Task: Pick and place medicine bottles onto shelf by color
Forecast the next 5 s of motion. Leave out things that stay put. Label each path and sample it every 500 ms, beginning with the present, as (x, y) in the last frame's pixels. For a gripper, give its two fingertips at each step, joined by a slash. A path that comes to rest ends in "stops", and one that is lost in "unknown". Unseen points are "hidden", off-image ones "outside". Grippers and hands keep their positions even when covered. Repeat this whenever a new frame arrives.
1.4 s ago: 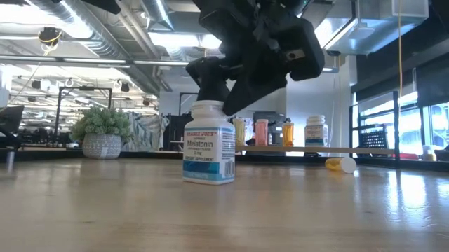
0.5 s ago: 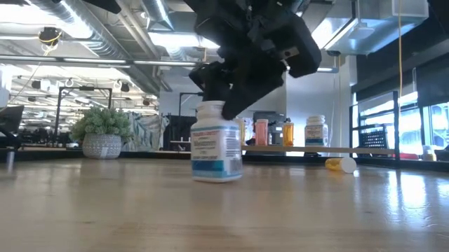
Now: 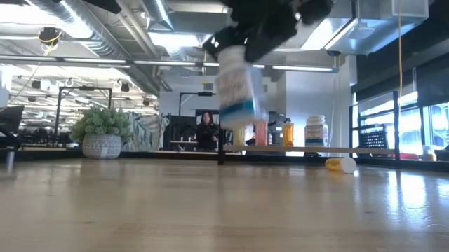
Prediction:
white melatonin bottle with blue label: (239, 88) (268, 89) (297, 90) (326, 90) (323, 95) (320, 99) (317, 106) (317, 122) (315, 124) (314, 129) (314, 129)
robot's left gripper: (122, 5)/outside (123, 4)/outside (142, 7)/outside (178, 1)/outside (190, 15)/(198, 3) (197, 26)/(205, 17) (203, 44)/(209, 35) (201, 47)/(207, 39) stops
robot's right gripper: (249, 69)/(228, 80) (299, 8)/(278, 22) (338, 24)/(319, 34) (332, 79)/(320, 81) (324, 81)/(314, 83) (323, 80)/(314, 82) (323, 95)/(310, 94) (320, 112)/(309, 111) (317, 113)/(307, 112) (316, 118)/(307, 117) (317, 119)/(306, 117)

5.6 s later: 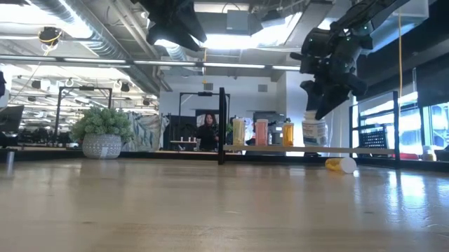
robot's right gripper: (316, 119)/(307, 118) (315, 119)/(306, 118) (310, 105)/(304, 104) (313, 74)/(303, 85) (300, 102)/(295, 106) (283, 70)/(286, 75) (283, 74)/(286, 77) (292, 94)/(292, 94) (298, 109)/(298, 109) (300, 114)/(300, 114) (307, 116)/(307, 116)

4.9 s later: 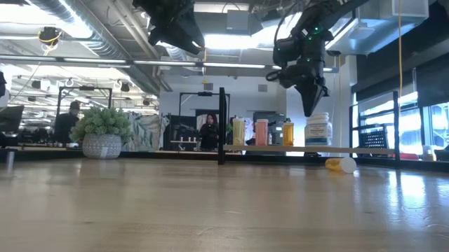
robot's left gripper: (200, 52)/(206, 46) (200, 52)/(206, 46) (199, 53)/(205, 47) (199, 53)/(205, 47) (199, 57)/(204, 51) (201, 57)/(205, 50) (198, 57)/(201, 50) (195, 59)/(198, 52) (196, 57)/(198, 49) stops
robot's right gripper: (306, 116)/(306, 116) (307, 113)/(307, 113) (297, 99)/(297, 99) (315, 51)/(315, 51) (356, 50)/(356, 52) (352, 70)/(354, 78) (350, 93)/(358, 101) (341, 120)/(355, 123) (337, 145)/(351, 145) (352, 163)/(367, 162) (330, 164)/(346, 164)

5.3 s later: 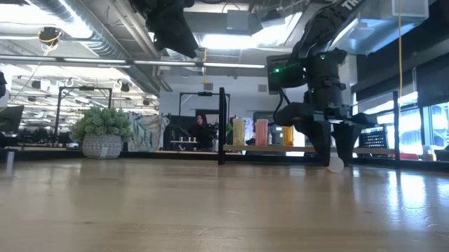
amber pill bottle with white cap: (335, 165) (336, 165) (338, 142) (340, 118) (333, 95) (317, 77) (317, 66) (310, 63) (299, 61) (293, 60) (285, 59)
robot's left gripper: (196, 55)/(198, 48) (196, 55)/(198, 48) (196, 55)/(197, 48) (196, 55)/(197, 48) (197, 55)/(198, 48) (225, 47)/(224, 39) (229, 44)/(228, 34) (259, 43)/(259, 34) (272, 48)/(272, 39) (266, 40)/(265, 29) (263, 59)/(264, 49)
robot's right gripper: (326, 166)/(343, 166) (325, 166)/(342, 166) (334, 167)/(344, 166) (348, 150)/(354, 151) (349, 89)/(353, 93) (324, 77)/(325, 81) (333, 60)/(333, 67) (324, 61)/(324, 69) (307, 60)/(306, 69) (307, 59)/(306, 68) (294, 58)/(292, 67)

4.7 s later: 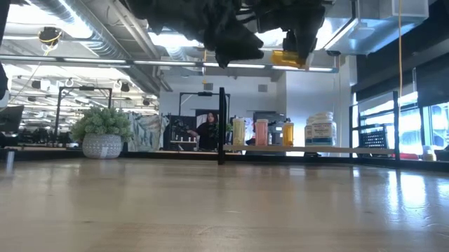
amber pill bottle with white cap: (292, 59) (280, 58) (276, 59) (272, 57) (267, 58) (267, 58) (265, 64) (238, 94) (218, 116) (216, 124) (209, 143)
robot's left gripper: (263, 51)/(262, 41) (263, 58)/(263, 48) (258, 57)/(256, 46) (258, 54)/(256, 42) (260, 56)/(259, 48) (259, 54)/(259, 49) (257, 59)/(256, 53) (233, 86)/(232, 81) (214, 107)/(213, 102) (212, 118)/(212, 112) (200, 132)/(201, 126)
robot's right gripper: (305, 59)/(304, 68) (292, 58)/(290, 67) (288, 60)/(286, 69) (283, 60)/(281, 68) (277, 59)/(275, 67) (277, 58)/(276, 67) (282, 56)/(278, 69) (297, 49)/(293, 59) (299, 37)/(296, 49) (296, 34)/(292, 46) (290, 30)/(285, 41)

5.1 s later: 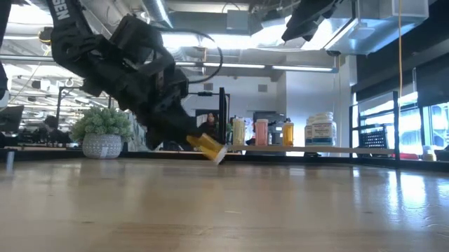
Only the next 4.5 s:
amber pill bottle with white cap: (208, 147) (211, 156) (211, 156) (206, 164) stops
robot's left gripper: (198, 138)/(199, 133) (200, 151)/(201, 146) (199, 152)/(200, 146) (194, 160)/(197, 150) (193, 153)/(195, 139) (193, 140)/(195, 132) (205, 156)/(208, 151) (198, 167)/(202, 164) (200, 170)/(203, 168) (202, 169)/(203, 169)

